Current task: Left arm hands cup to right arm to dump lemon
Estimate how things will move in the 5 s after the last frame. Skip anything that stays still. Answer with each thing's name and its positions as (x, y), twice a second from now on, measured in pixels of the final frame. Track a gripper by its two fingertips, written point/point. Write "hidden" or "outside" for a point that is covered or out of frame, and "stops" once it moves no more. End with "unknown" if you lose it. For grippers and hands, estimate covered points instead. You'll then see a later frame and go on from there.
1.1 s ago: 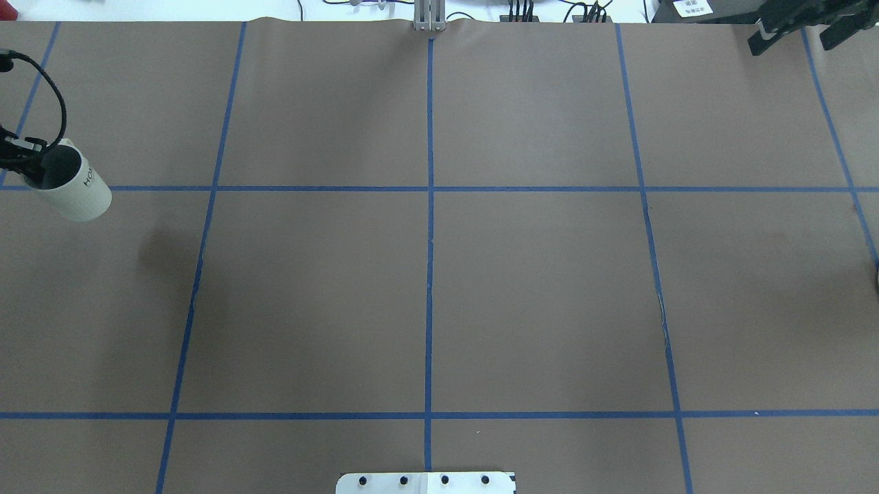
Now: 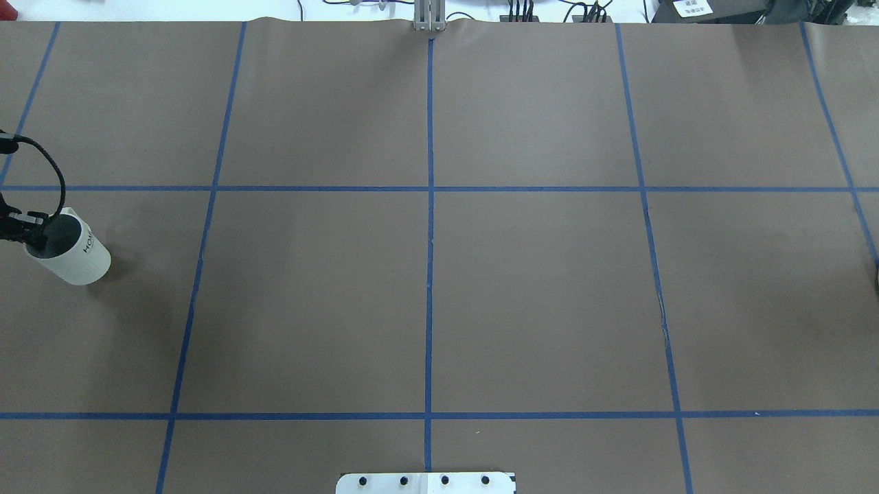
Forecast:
robot's left gripper: (42, 241)/(44, 241) (30, 241)/(54, 242) (8, 222)/(63, 231) outside outside outside outside stops

